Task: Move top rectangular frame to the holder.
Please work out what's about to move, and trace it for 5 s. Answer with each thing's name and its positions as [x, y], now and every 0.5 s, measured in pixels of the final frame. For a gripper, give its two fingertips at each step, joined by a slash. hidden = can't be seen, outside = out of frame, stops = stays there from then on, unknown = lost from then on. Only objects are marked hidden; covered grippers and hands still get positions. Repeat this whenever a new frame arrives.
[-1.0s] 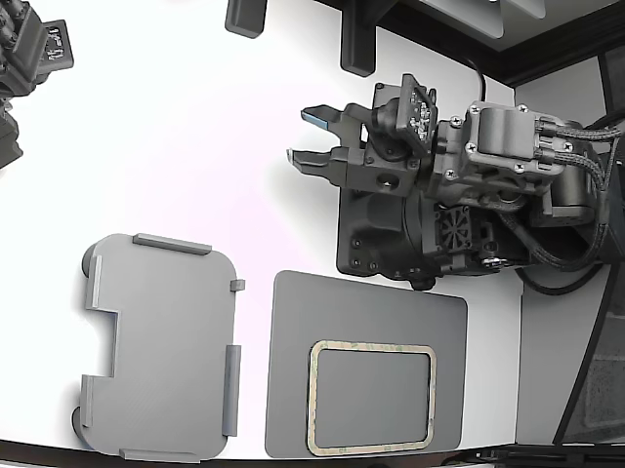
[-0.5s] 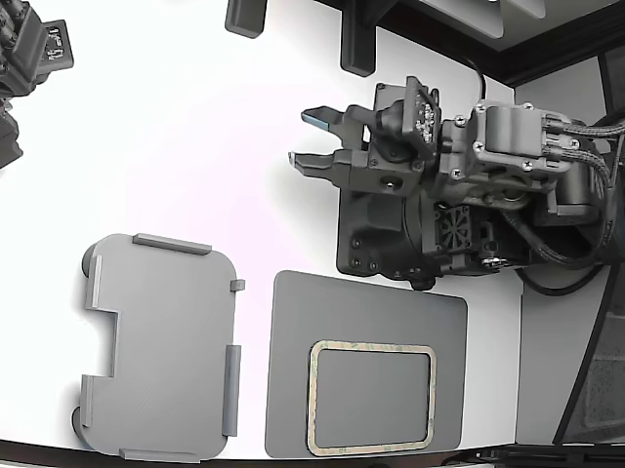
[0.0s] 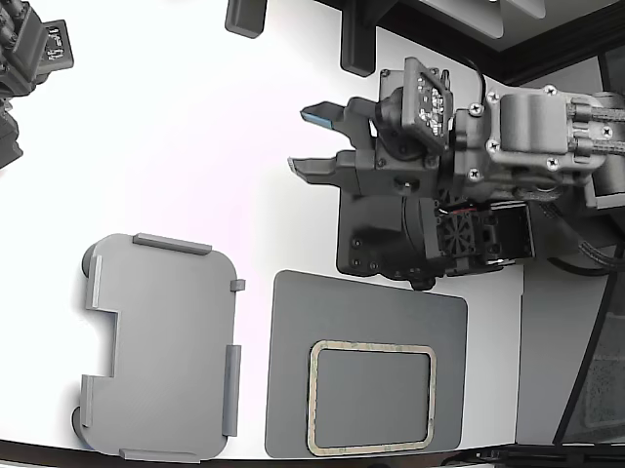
tan rectangular frame: [372, 398] [372, 398] [372, 398] [372, 398] [372, 398] [372, 398] [373, 398] [373, 399] [372, 412] [361, 439] [266, 423]
black two-finger gripper: [301, 113]/[289, 161] [314, 242]/[310, 293] [363, 324]/[360, 364] [375, 354]/[373, 389] [368, 343]/[366, 375] [361, 340]/[359, 370] [360, 341]/[359, 362] [360, 341]/[359, 354] [360, 350]/[358, 357] [351, 365]/[348, 373] [297, 349]/[295, 356]

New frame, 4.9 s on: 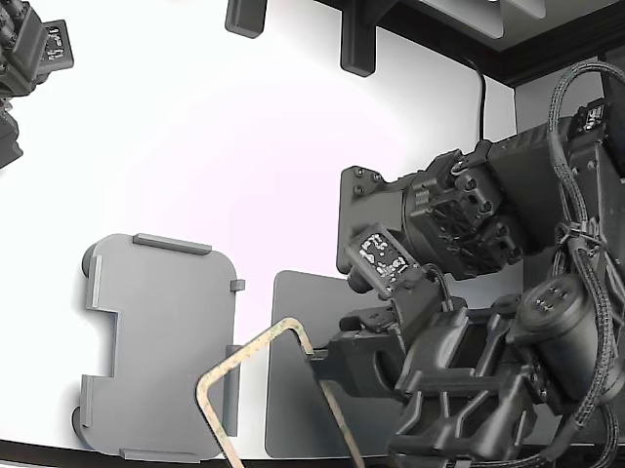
tan rectangular frame: [284, 436] [195, 373] [174, 351] [169, 354] [166, 349] [168, 348] [167, 348] stops
black two-finger gripper: [310, 356]/[308, 363] [247, 321]/[246, 328] [230, 305]/[229, 311] [225, 306]/[224, 313] [222, 302]/[221, 309] [223, 301]/[222, 308] [222, 298]/[220, 306] [219, 292]/[215, 302] [227, 240]/[216, 257] [248, 177]/[233, 205] [277, 144]/[266, 181]

